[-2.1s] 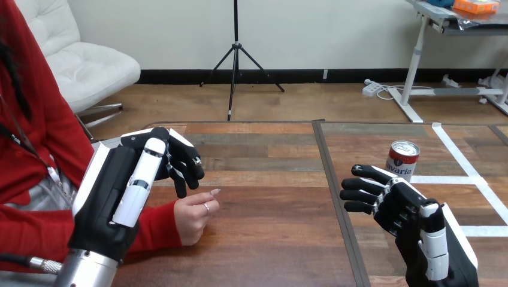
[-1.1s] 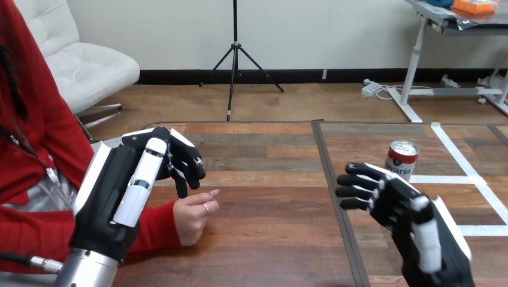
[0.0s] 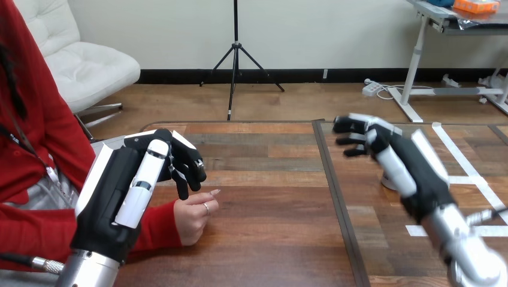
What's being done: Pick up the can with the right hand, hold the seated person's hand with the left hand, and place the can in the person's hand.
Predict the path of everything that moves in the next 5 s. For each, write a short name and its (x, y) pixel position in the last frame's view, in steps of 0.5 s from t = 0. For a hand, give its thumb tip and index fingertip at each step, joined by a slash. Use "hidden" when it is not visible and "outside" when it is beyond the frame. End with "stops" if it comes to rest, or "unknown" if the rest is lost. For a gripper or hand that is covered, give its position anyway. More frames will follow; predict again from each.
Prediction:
left robot hand: (164, 132)/(202, 178) (164, 134)/(203, 178) (165, 134)/(204, 179) (168, 134)/(206, 179) (172, 133)/(208, 179) stops
right robot hand: (371, 135)/(335, 123) (376, 100)/(362, 92) (379, 90)/(382, 81) (376, 98)/(394, 79) (370, 111)/(403, 81) (370, 128)/(410, 89) (371, 145)/(416, 100) (370, 153)/(406, 110) (367, 159)/(401, 123) (369, 161)/(398, 129) (374, 165)/(395, 136)

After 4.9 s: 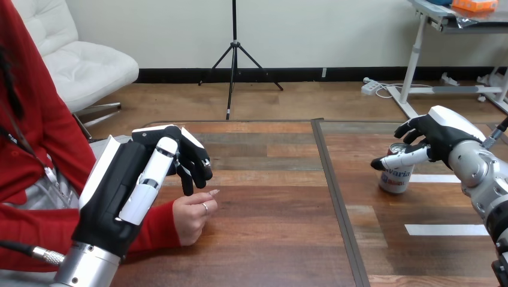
red and white drink can: (397, 168) (394, 174) (394, 176) (394, 178) (394, 178) (394, 178) (394, 178) (394, 178) (395, 179) (396, 182) (398, 184)
left robot hand: (173, 129)/(209, 176) (173, 129)/(208, 176) (170, 128)/(204, 175) (167, 127)/(201, 174) (166, 126)/(200, 174) stops
right robot hand: (373, 164)/(396, 135) (379, 167)/(393, 139) (385, 171)/(393, 144) (384, 174)/(393, 146) (379, 174)/(393, 145) (378, 173)/(393, 145) (380, 175)/(393, 146) (383, 177)/(392, 148) (384, 179)/(392, 150) (383, 179)/(392, 152) (383, 178)/(392, 154)

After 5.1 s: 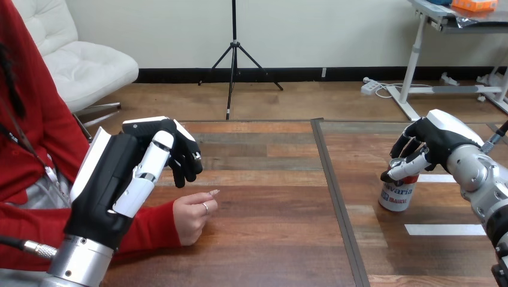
left robot hand: (169, 124)/(198, 170) (170, 124)/(198, 170) (170, 125)/(197, 166) (168, 124)/(194, 163) (168, 124)/(194, 163) stops
right robot hand: (383, 178)/(392, 155) (381, 177)/(391, 155) (380, 176)/(389, 155) (380, 179)/(390, 157) (382, 184)/(391, 159) (380, 185)/(393, 158) (377, 183)/(393, 158) (378, 185)/(393, 158) (380, 188)/(393, 159) (381, 191)/(392, 161) (383, 194)/(394, 162)

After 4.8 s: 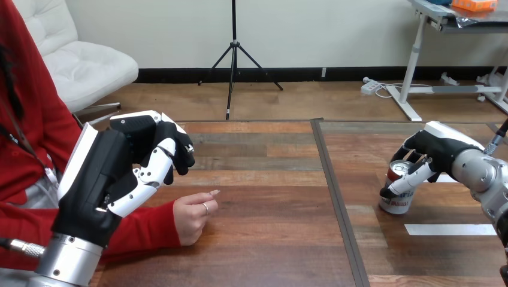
left robot hand: (168, 127)/(190, 163) (168, 127)/(190, 164) (168, 127)/(190, 164) (169, 126)/(190, 162) (169, 125)/(189, 162) (168, 125)/(189, 161) (168, 125)/(188, 161) (169, 126)/(188, 162) (191, 165)/(196, 161) (206, 204)/(207, 171) (216, 247)/(219, 185)
right robot hand: (382, 193)/(393, 162) (386, 196)/(395, 163) (388, 198)/(396, 163) (389, 197)/(394, 163) (388, 196)/(394, 163) (387, 194)/(393, 164) (386, 193)/(392, 164) (386, 193)/(391, 164) (386, 193)/(391, 164) (389, 187)/(395, 158) (391, 183)/(397, 154)

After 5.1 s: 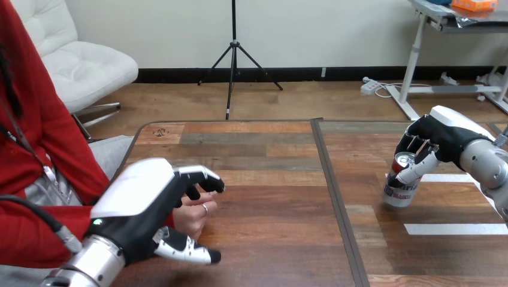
left robot hand: (217, 257)/(221, 189) (211, 261)/(212, 193) (205, 258)/(203, 189) (199, 251)/(193, 182) (201, 241)/(190, 170) (202, 226)/(190, 153) (199, 225)/(189, 152) (196, 239)/(187, 168) (194, 248)/(191, 181) (190, 251)/(189, 184) (182, 244)/(180, 180)
person's hand: (217, 191)/(212, 200) (217, 191)/(212, 200) (217, 191)/(212, 200) (217, 192)/(212, 200) (217, 192)/(212, 202) (217, 194)/(213, 204) (217, 194)/(213, 204) (217, 193)/(213, 204) (217, 193)/(213, 204) (217, 195)/(213, 205) (223, 201)/(217, 209)

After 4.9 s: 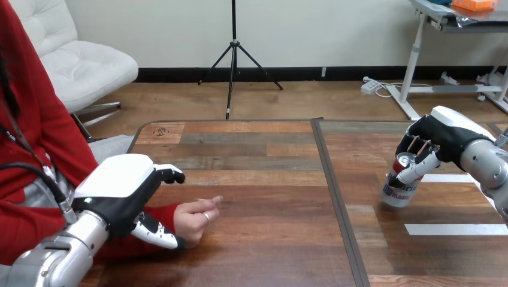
left robot hand: (183, 244)/(182, 180) (178, 243)/(175, 180) (177, 249)/(176, 183) (177, 254)/(177, 189) (175, 258)/(179, 192) (173, 256)/(183, 191) (174, 247)/(186, 190) (176, 239)/(187, 190) (181, 232)/(187, 191) stops
person's hand: (221, 199)/(216, 208) (232, 208)/(223, 216) (242, 214)/(233, 220) (248, 216)/(237, 222) (250, 217)/(239, 223) (251, 217)/(240, 222) (252, 215)/(241, 221) (253, 213)/(242, 219) (256, 210)/(244, 216) (254, 207)/(245, 213) (252, 201)/(245, 210)

